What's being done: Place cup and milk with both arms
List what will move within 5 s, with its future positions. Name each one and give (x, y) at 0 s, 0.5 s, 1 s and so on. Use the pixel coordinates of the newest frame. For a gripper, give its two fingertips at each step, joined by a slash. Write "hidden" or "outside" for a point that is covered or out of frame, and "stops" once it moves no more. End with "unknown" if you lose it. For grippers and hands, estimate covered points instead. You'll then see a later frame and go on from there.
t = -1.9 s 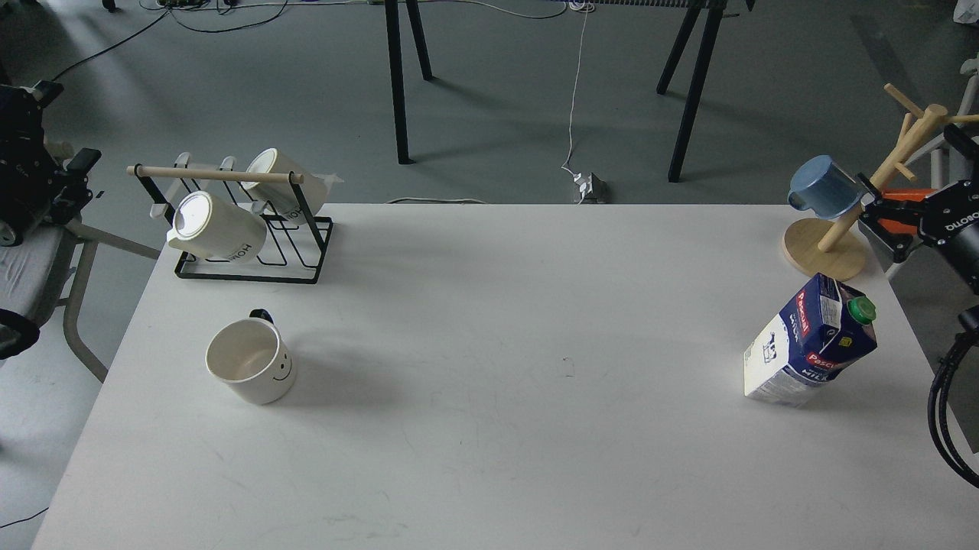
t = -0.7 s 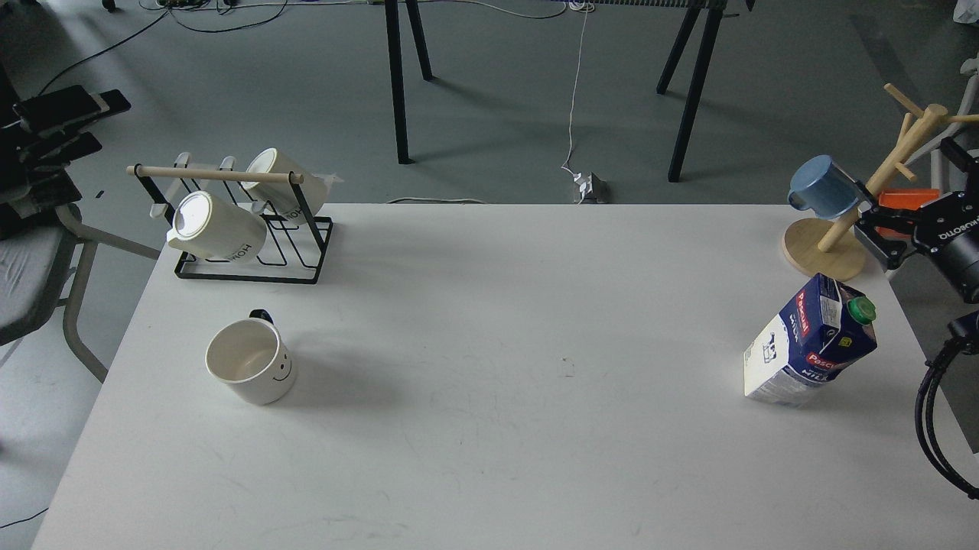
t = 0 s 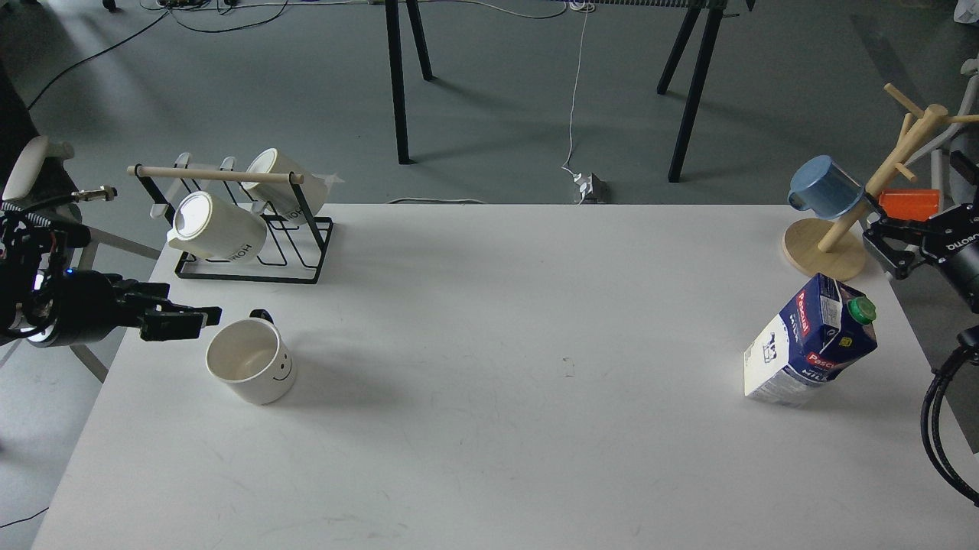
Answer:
white smiley mug with black handle: (251, 359) (251, 359) (251, 359) (251, 359) (266, 355) (347, 332) (480, 349) (491, 362) (502, 373) (497, 369) (492, 366)
robot's left gripper: (213, 318)/(164, 299) (242, 340)/(195, 323) (239, 351)/(193, 337) (236, 353)/(212, 346) (237, 338)/(234, 337) (303, 319)/(301, 318) (461, 328)/(459, 327) (480, 340)/(464, 331) (467, 286)/(436, 293) (234, 76)/(249, 130) (209, 96)/(228, 150)
robot's right gripper: (945, 159)/(864, 196) (948, 164)/(867, 200) (947, 167)/(867, 203) (952, 171)/(872, 207) (953, 170)/(873, 206) (966, 172)/(884, 207) outside/(948, 171) outside/(945, 175) outside/(925, 199) outside (898, 441)/(833, 453)

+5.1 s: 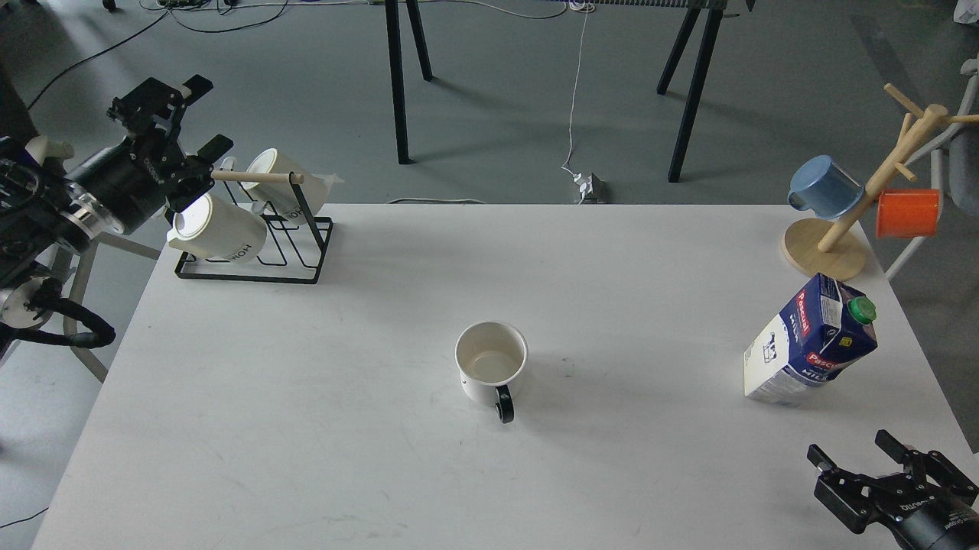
blue and white milk carton: (806, 341) (804, 339) (803, 338) (803, 338) (803, 338) (789, 333) (729, 325) (648, 323) (596, 331) (577, 336) (576, 343)
robot's left gripper: (210, 97)/(229, 152) (214, 119)/(232, 173) (213, 135)/(230, 187) (213, 141)/(230, 194) (206, 151)/(223, 203) (203, 155)/(219, 207) (199, 165)/(214, 217) (199, 167)/(215, 219) (198, 167)/(214, 219) (195, 173)/(210, 225) (195, 174)/(210, 226)
robot's right gripper: (876, 438)/(813, 450) (829, 392)/(769, 402) (829, 373)/(769, 382) (830, 366)/(770, 372) (823, 351)/(764, 354) (787, 334)/(757, 336) (733, 317)/(707, 322) (651, 317)/(625, 326) (588, 321)/(563, 332) (586, 331)/(549, 348) (594, 329)/(542, 354)

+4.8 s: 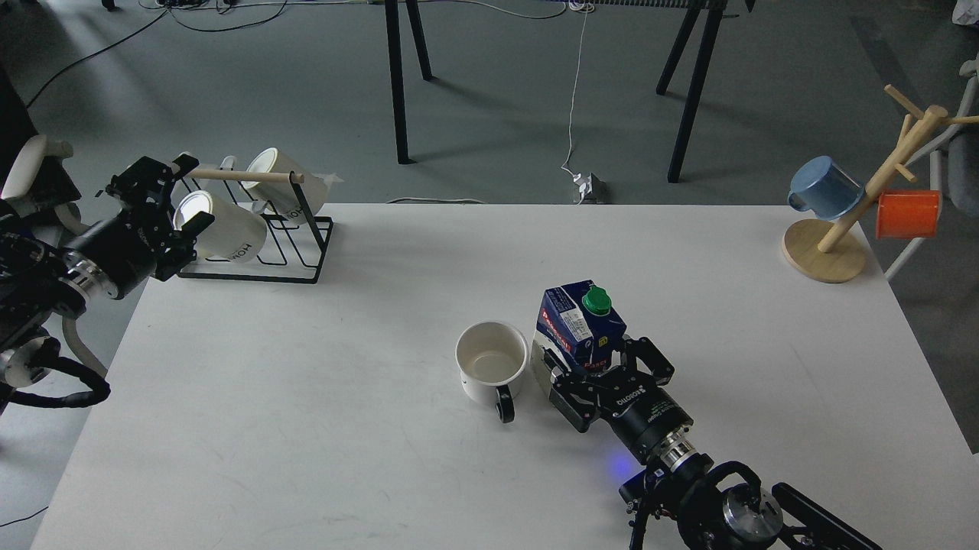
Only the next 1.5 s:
robot's left gripper: (195, 174)/(210, 226) (194, 174)/(209, 226) (192, 175)/(207, 227) (183, 192)/(197, 244)
robot's right gripper: (596, 329)/(544, 353) (602, 351)/(549, 377) (709, 387)/(652, 419) outside/(889, 218)

